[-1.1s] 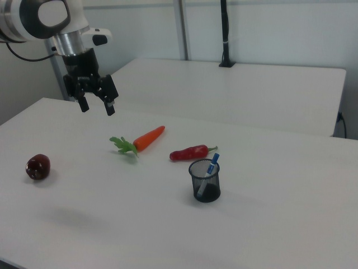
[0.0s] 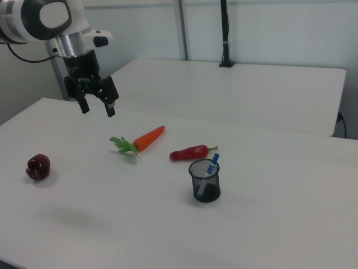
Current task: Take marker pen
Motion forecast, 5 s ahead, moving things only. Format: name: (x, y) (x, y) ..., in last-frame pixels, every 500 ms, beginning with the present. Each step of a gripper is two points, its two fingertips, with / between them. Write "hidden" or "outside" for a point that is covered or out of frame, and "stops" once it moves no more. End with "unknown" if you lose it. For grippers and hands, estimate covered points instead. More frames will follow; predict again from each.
blue and white marker pen: (208, 175) (208, 175) (208, 175) (208, 175) (208, 175) (208, 175) (209, 172) (211, 166) (213, 159) (204, 144) (179, 144)
black mesh pen holder: (205, 181) (205, 181) (205, 181) (205, 181) (205, 181) (205, 181) (206, 181) (209, 182) (213, 183) stops
gripper: (113, 115)/(89, 112) (119, 116)/(94, 114) (153, 127)/(126, 123) (198, 142)/(173, 136) (219, 153)/(195, 147) (224, 159)/(208, 156) (223, 160)/(214, 158) (220, 156)/(216, 155) (221, 142)/(217, 141) (218, 116)/(213, 115) (176, 117)/(172, 116)

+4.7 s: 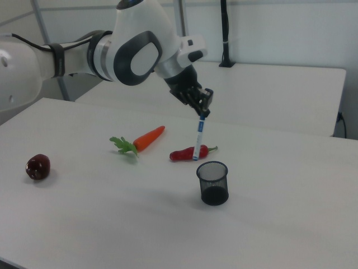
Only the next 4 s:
blue and white marker pen: (199, 136) (162, 150) (125, 164) (99, 176) (102, 181) (104, 186) stops
gripper: (207, 114)/(203, 113) (151, 124)/(147, 123) (112, 138)/(108, 137) (113, 160)/(110, 159) (116, 164)/(112, 163) (124, 162)/(106, 157) (122, 145)/(101, 140) (108, 125)/(85, 121) (115, 116)/(91, 112)

